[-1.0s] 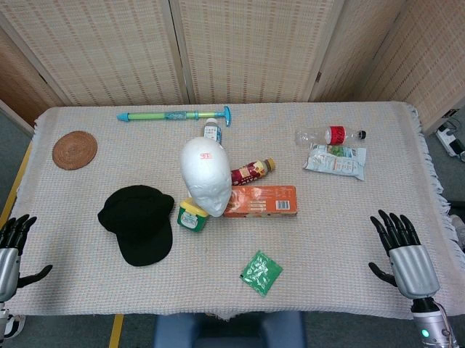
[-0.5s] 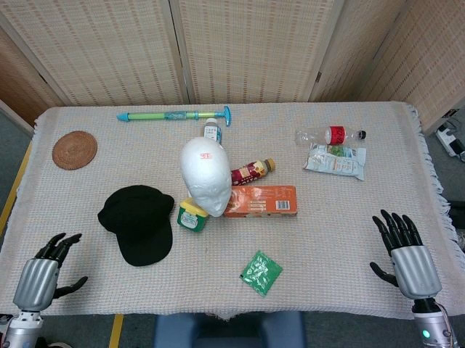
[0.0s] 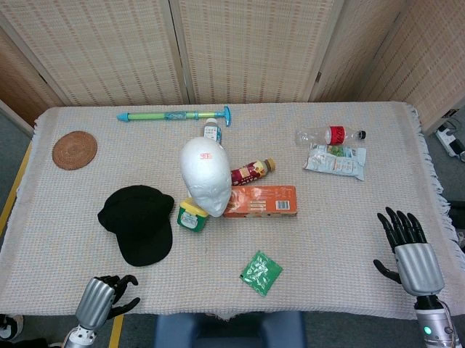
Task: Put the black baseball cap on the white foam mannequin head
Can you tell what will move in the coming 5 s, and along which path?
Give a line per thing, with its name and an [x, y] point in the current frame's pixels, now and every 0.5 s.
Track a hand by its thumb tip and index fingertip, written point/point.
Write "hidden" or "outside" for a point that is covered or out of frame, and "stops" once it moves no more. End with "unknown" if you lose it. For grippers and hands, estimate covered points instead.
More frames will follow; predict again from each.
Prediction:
black baseball cap: [138, 222] [138, 222] [138, 222] [137, 220] [135, 216] [133, 212] [129, 195] [121, 185] [109, 150] [129, 102] [183, 119]
left robot hand: [139, 299]/[137, 283] [152, 287]/[152, 275] [155, 274]/[157, 262] [150, 263]/[150, 252] [142, 256]/[142, 246] [137, 249]/[138, 239] [120, 230]/[118, 221] [95, 207]/[92, 199] [71, 165]/[66, 157] [84, 118]/[79, 110] [142, 130]/[139, 123]
right robot hand: [374, 260]/[378, 214] [375, 260]/[378, 213] [373, 261]/[375, 214] [371, 263]/[372, 215] [369, 265]/[369, 217] [369, 266]/[369, 217] [368, 268]/[367, 220] [365, 271]/[363, 222] [365, 273]/[363, 223] [366, 273]/[364, 223] [369, 268]/[369, 218]

